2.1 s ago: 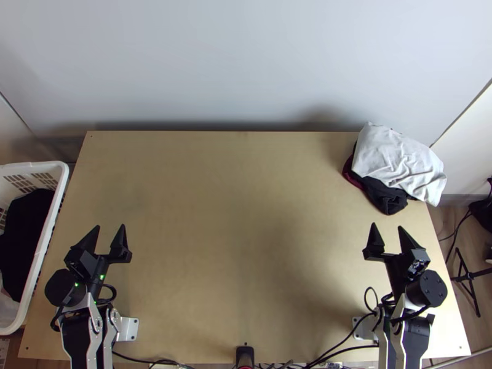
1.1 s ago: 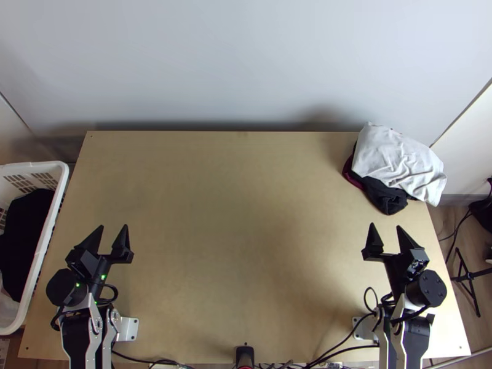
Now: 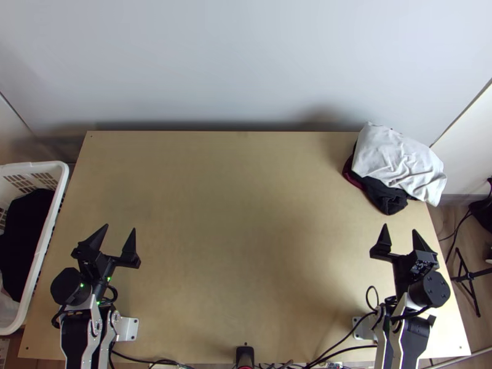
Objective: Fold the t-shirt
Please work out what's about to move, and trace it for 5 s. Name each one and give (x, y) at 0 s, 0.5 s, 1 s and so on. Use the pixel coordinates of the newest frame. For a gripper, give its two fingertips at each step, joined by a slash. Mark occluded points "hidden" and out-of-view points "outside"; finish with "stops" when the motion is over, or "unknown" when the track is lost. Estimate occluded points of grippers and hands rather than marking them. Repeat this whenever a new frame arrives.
robot's left gripper: (112, 226)/(139, 231) (111, 227)/(138, 232) (110, 227)/(138, 231) (103, 219)/(130, 219) (102, 197)/(128, 194) (97, 155)/(124, 150) (96, 138)/(122, 132) (47, 149)/(74, 139) outside/(19, 169) outside/(9, 199) outside/(17, 203)
robot's right gripper: (383, 224)/(413, 230) (382, 224)/(412, 230) (381, 222)/(413, 227) (376, 213)/(409, 212) (372, 171)/(405, 167) (344, 134)/(375, 129) (334, 135)/(361, 132) (326, 139)/(354, 136) (320, 141)/(348, 136) (319, 145)/(348, 139) (322, 155)/(352, 147)

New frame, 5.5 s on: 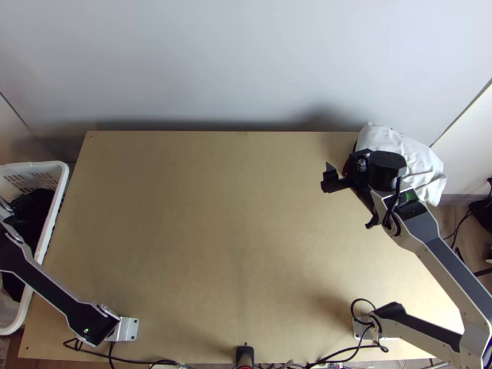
black t-shirt: (22, 238) (22, 239) (22, 239) (27, 225) (38, 198) (92, 188) (139, 205) (183, 209) (213, 212) (242, 215) (249, 216)
robot's left gripper: (8, 217)/(26, 202) (21, 218)/(38, 205) (28, 210)/(28, 210) (2, 184)/(2, 184) (68, 144)/(68, 144) (165, 147)/(165, 147) (245, 190)/(245, 190) (302, 195)/(302, 195) (342, 213)/(342, 213) (369, 201)/(369, 201) (356, 181)/(378, 190)
robot's right gripper: (324, 163)/(354, 154) (326, 163)/(357, 153) (327, 163)/(358, 152) (329, 164)/(361, 153) (334, 170)/(367, 160) (344, 184)/(377, 176) (354, 189)/(387, 184) (365, 200)/(399, 198) (391, 212)/(427, 215) (400, 222)/(435, 228) (397, 220)/(431, 226)

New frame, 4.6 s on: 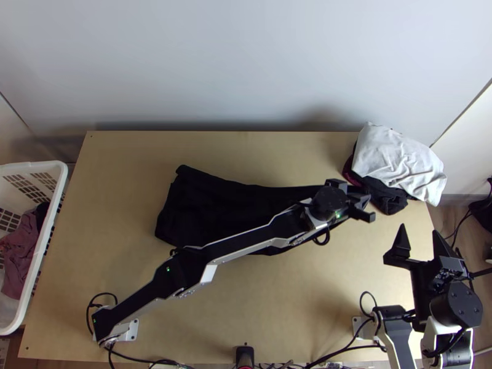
robot's left gripper: (371, 197)/(372, 198) (352, 178)/(376, 189) (322, 192)/(340, 216) (256, 179)/(274, 202) (188, 185)/(211, 200) (158, 205)/(183, 214) (140, 215)/(165, 221) (135, 220)/(161, 224) (129, 223)/(155, 227) stops
robot's right gripper: (400, 223)/(434, 230) (396, 216)/(430, 222) (386, 202)/(421, 204) (359, 206)/(391, 203) (306, 218)/(331, 209) (268, 245)/(288, 232) (244, 271)/(262, 255) (230, 269)/(248, 253) (228, 252)/(248, 236) (234, 245)/(254, 227) (242, 239)/(262, 220)

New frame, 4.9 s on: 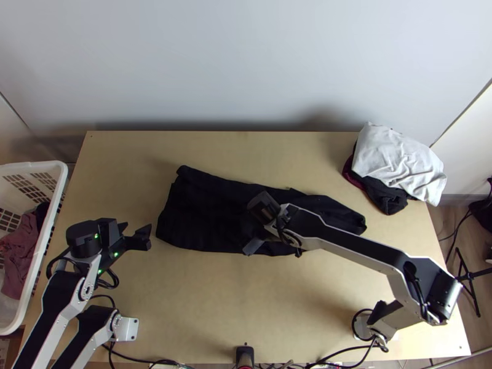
black t-shirt: (251, 217) (250, 215) (249, 214) (247, 211) (246, 209) (246, 207) (250, 198) (262, 171) (260, 131) (331, 147) (385, 140)
robot's left gripper: (128, 224)/(152, 227) (126, 223)/(151, 225) (135, 224)/(158, 226) (145, 226)/(168, 227) (154, 227)/(174, 224) (165, 237)/(183, 234) (163, 216)/(163, 216) (127, 160)/(127, 160) (93, 133)/(93, 133) (106, 152)/(112, 148) (148, 187)/(156, 184)
robot's right gripper: (240, 240)/(260, 221) (247, 228)/(259, 217) (248, 199)/(248, 199) (253, 182)/(254, 182) (258, 178)/(258, 178) (263, 177)/(263, 176) (275, 166)/(275, 166) (315, 104)/(316, 104) (402, 23)/(402, 23) (444, 14)/(444, 14) (438, 20)/(438, 20)

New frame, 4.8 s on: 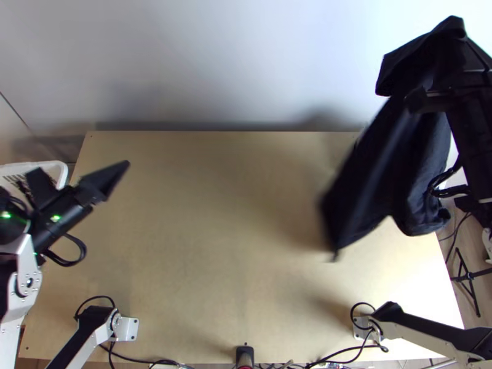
black t-shirt: (397, 140) (368, 140) (294, 134) (311, 142) (321, 136) (301, 130) (306, 125) (311, 121) (327, 119) (342, 121) (339, 121)
robot's left gripper: (127, 167)/(134, 163) (176, 205)/(187, 206) (208, 223)/(220, 227) (224, 212)/(236, 212) (231, 208)/(242, 208) (235, 213)/(244, 209) (234, 214)/(242, 209) (239, 218)/(247, 213) (246, 209)/(254, 202) (264, 193)/(272, 184) (272, 202)/(280, 194)
robot's right gripper: (442, 17)/(443, 17) (405, 25)/(406, 25) outside outside outside outside outside outside outside outside outside

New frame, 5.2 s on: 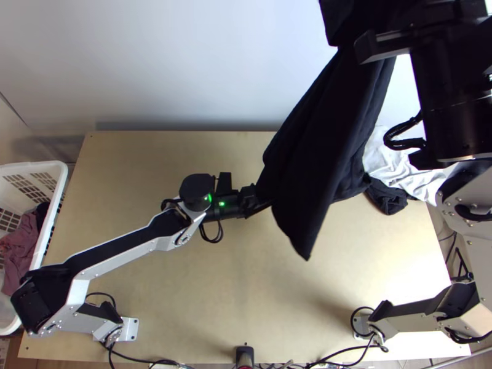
black t-shirt: (334, 119) (340, 119) (341, 119) (343, 118) (350, 115) (333, 110) (303, 83) (270, 66) (262, 68) (267, 105) (278, 185)
robot's left gripper: (276, 203)/(284, 195) (283, 186)/(283, 186) (280, 183)/(285, 176) (289, 192)/(292, 190) (291, 195)/(291, 195) (233, 127)/(233, 127) (169, 71)/(169, 71) (120, 30)/(120, 30) (104, 32)/(104, 32) (84, 55)/(84, 55) (59, 136)/(59, 136)
robot's right gripper: outside outside outside outside outside outside outside outside outside (438, 14)/(438, 14) outside

